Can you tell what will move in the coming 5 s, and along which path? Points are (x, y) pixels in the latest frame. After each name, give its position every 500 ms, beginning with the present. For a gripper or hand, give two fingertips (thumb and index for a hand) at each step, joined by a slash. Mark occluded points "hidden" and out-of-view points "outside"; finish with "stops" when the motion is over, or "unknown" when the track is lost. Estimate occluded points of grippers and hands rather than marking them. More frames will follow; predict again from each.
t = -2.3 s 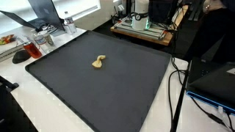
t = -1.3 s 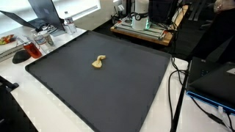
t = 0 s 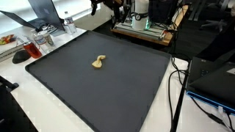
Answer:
human hand holding a VR controller: outside (233, 29)/(224, 40) outside outside outside (230, 11)/(218, 26) (215, 12)/(200, 27) (199, 8)/(188, 19) (186, 3)/(181, 9) outside outside
gripper: (93, 14)/(111, 27) (97, 37)/(113, 48) (99, 49)/(113, 58) (99, 52)/(112, 60) (98, 52)/(112, 60) (92, 54)/(107, 60) (83, 56)/(98, 60) (77, 58)/(90, 59) (73, 59)/(84, 59) (74, 60)/(83, 59) (79, 57)/(87, 55)

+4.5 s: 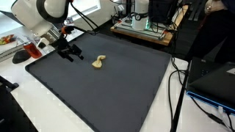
gripper: (73, 61)/(83, 59) (79, 57)/(87, 55) (85, 52)/(92, 49) (92, 46)/(99, 44) (95, 41)/(103, 41) (97, 35)/(106, 36) (103, 35)/(114, 38) (101, 28)/(114, 32) (107, 22)/(123, 26) (101, 46)/(116, 48) (96, 56)/(109, 55)

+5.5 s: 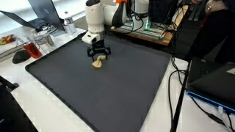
tan wooden animal-shaped toy: (98, 62) (99, 62) (99, 62) (100, 61) (101, 60) (102, 59) (103, 60) stops
gripper: (94, 61)/(106, 59) (94, 62)/(103, 60) (97, 63)/(100, 62) (98, 63)/(99, 62) (98, 60)/(100, 60) (99, 60)/(100, 59) (97, 60)/(104, 57) (96, 56)/(108, 52) (100, 52)/(113, 49) (103, 48)/(117, 45) (112, 53)/(125, 49)

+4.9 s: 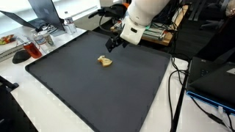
gripper: (109, 51)/(122, 47) (117, 61)/(129, 56) (119, 69)/(131, 64) (113, 69)/(126, 64) (104, 64)/(118, 60) (100, 54)/(114, 51) (93, 47)/(107, 45) (91, 47)/(104, 43) (90, 47)/(103, 43) (91, 47)/(103, 43) (95, 48)/(106, 43)

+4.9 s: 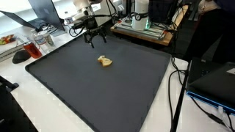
gripper: (94, 48)/(105, 43) (95, 50)/(106, 44) (97, 51)/(108, 47) (103, 46)/(114, 44) (108, 40)/(119, 40) (116, 38)/(127, 40) (116, 40)/(128, 43) (115, 41)/(127, 44) (115, 41)/(127, 44) (109, 40)/(121, 44) (107, 41)/(118, 43)

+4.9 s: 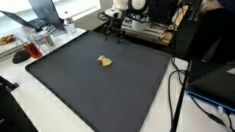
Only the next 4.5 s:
human hand holding a VR controller: outside outside outside outside outside outside outside outside (214, 4)/(220, 8) (208, 7)/(214, 12)
gripper: (106, 41)/(118, 43) (108, 43)/(120, 44) (109, 44)/(121, 45) (108, 44)/(118, 45) (105, 42)/(112, 44) (103, 33)/(112, 36) (111, 33)/(123, 36) (106, 50)/(120, 51) (99, 59)/(113, 61) (99, 65)/(112, 66)

